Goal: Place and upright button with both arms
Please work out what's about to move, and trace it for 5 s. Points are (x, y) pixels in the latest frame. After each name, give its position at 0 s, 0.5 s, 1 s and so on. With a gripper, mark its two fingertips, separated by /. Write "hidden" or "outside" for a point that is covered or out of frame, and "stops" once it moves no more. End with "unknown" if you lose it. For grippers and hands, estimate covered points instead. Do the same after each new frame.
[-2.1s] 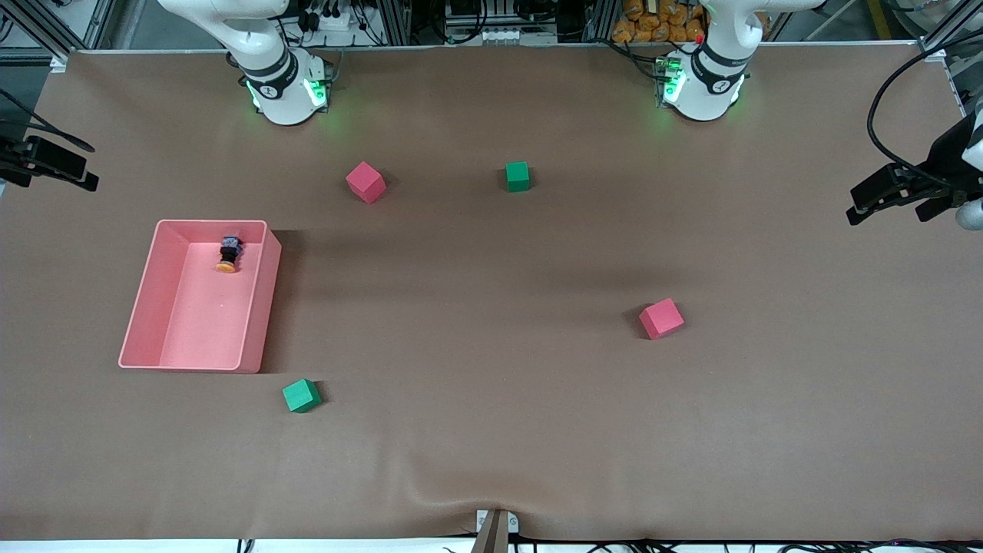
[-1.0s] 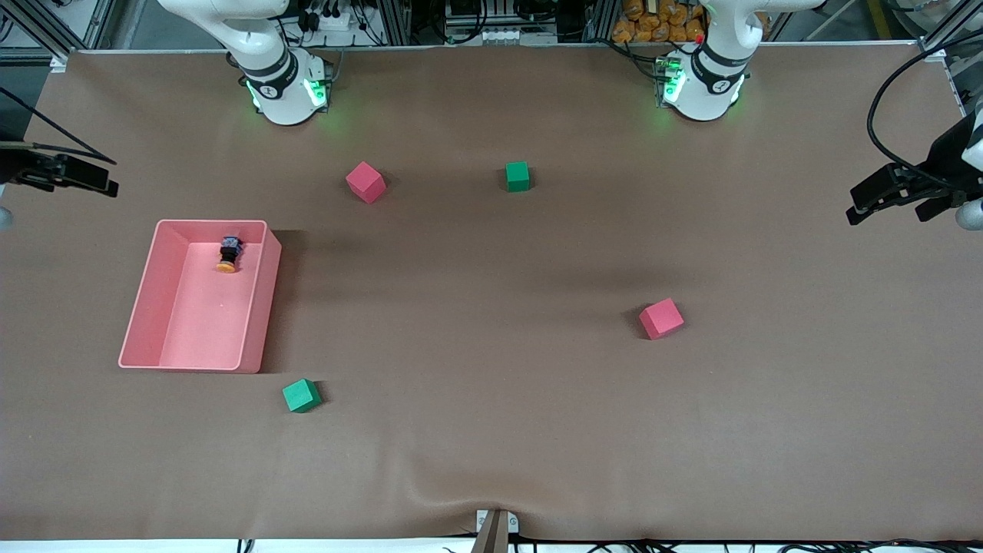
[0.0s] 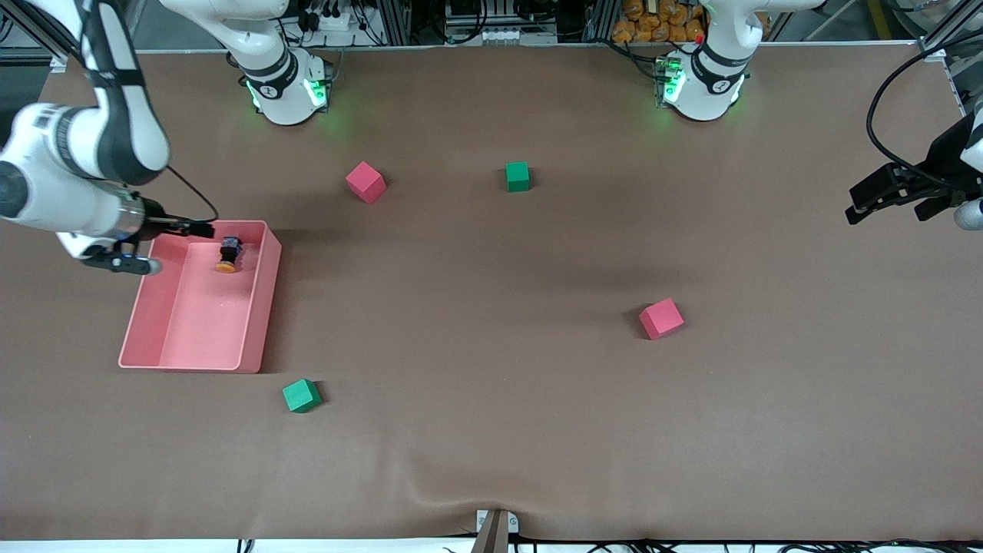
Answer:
black push button with orange cap: (229, 253) (229, 253) (229, 253) (229, 253) (229, 253) (222, 260) (216, 278) (260, 296) (355, 303) (442, 303) (503, 301)
robot's right gripper: (168, 226)/(209, 232) (203, 236)/(239, 241) (209, 242)/(245, 244) (213, 243)/(249, 244) (224, 244)/(242, 244) (219, 247)/(235, 247) (201, 268)/(220, 266) (249, 287)/(270, 282) (345, 303)/(364, 298) (437, 301)/(456, 300) (502, 297)/(520, 297)

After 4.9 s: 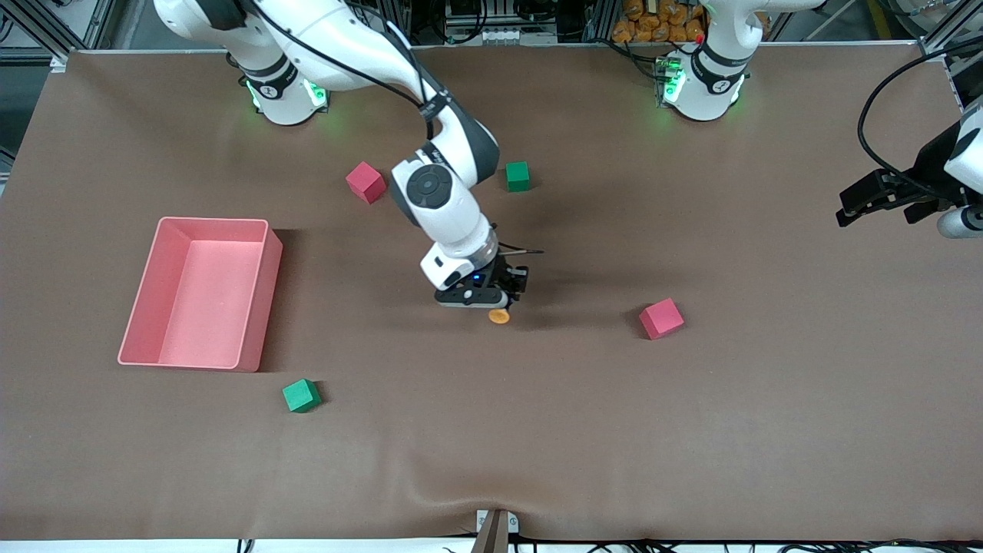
robot's left gripper: (842, 221)/(905, 218) (840, 222)/(903, 218) (837, 224)/(899, 221) (835, 224)/(898, 221) (814, 226)/(876, 226) (758, 231)/(817, 236) (695, 251)/(749, 256) (605, 282)/(656, 284) (533, 307)/(578, 305) (499, 309)/(541, 306) (494, 307)/(534, 303)
robot's right gripper: (497, 297)/(516, 297) (509, 289)/(526, 288) (498, 289)/(528, 287) (475, 297)/(515, 297) (366, 305)/(412, 298) (246, 295)/(294, 292) (148, 273)/(198, 269) (104, 241)/(157, 235) (44, 202)/(103, 199) (7, 195)/(71, 195) (22, 194)/(85, 192)

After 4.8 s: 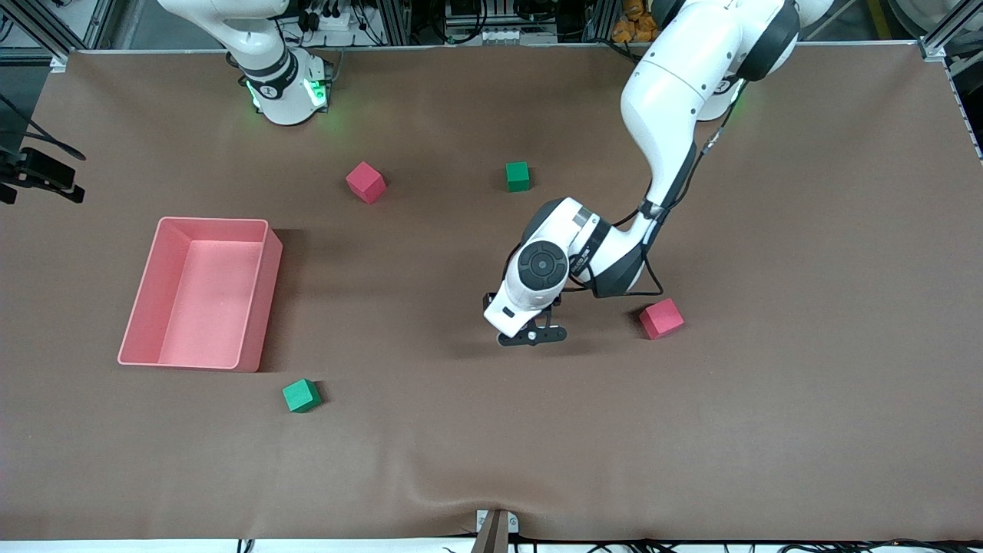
robot's left gripper: (497, 309)/(538, 305) (492, 306)/(532, 302) (495, 305)/(529, 302) (500, 305)/(526, 302) (503, 305)/(524, 303) (500, 307)/(519, 305) (500, 315)/(519, 313) (497, 314)/(516, 308) (474, 279)/(492, 272) (480, 278)/(497, 267) (493, 267)/(508, 256)
robot's right gripper: (13, 197)/(77, 196) (22, 192)/(85, 189) (27, 193)/(90, 190) (3, 191)/(71, 188) outside/(63, 182) (33, 221)/(95, 222) (14, 210)/(78, 214) outside/(63, 195) (0, 185)/(66, 189) outside/(51, 170) outside/(43, 171)

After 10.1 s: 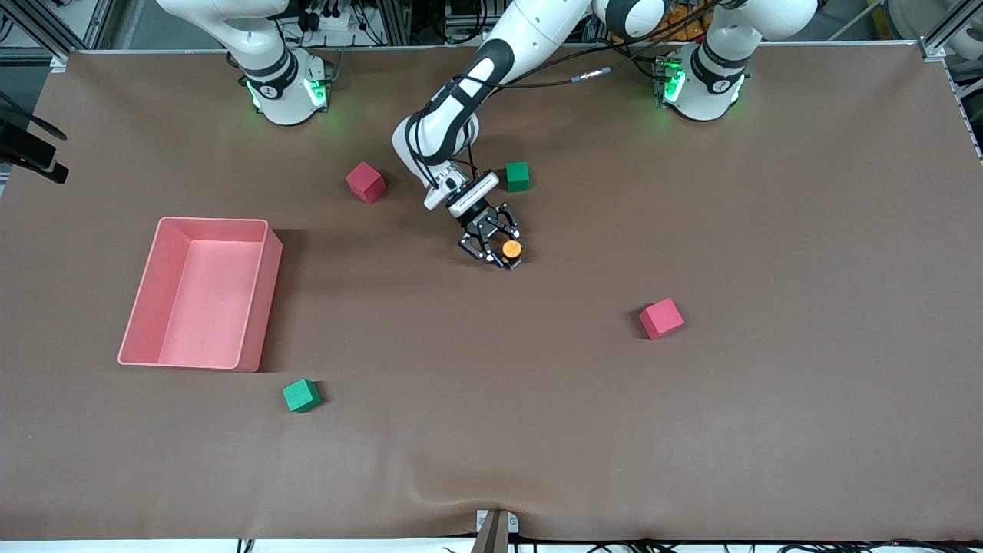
robot's left gripper: (503, 266)/(521, 249) (496, 262)/(517, 245) (485, 241)/(507, 223) (499, 256)/(523, 238) (512, 278)/(542, 267) (564, 309)/(602, 306) (601, 326)/(653, 320) (674, 344)/(733, 337) (779, 350)/(840, 345) (815, 323)/(875, 318) (841, 231)/(905, 226)

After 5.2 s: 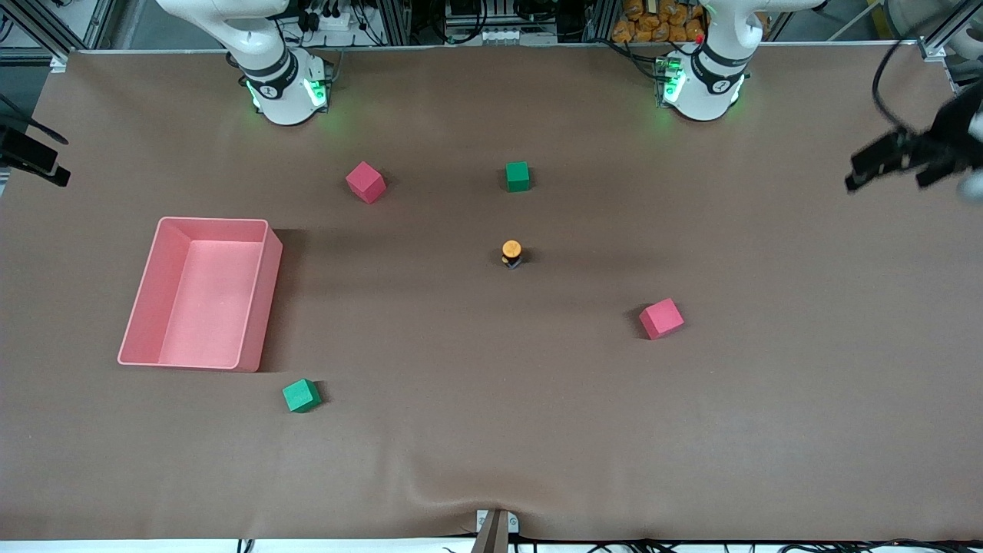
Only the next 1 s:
robot's left gripper: (850, 190)/(915, 185) (858, 174)/(925, 168) (860, 195)/(926, 189)

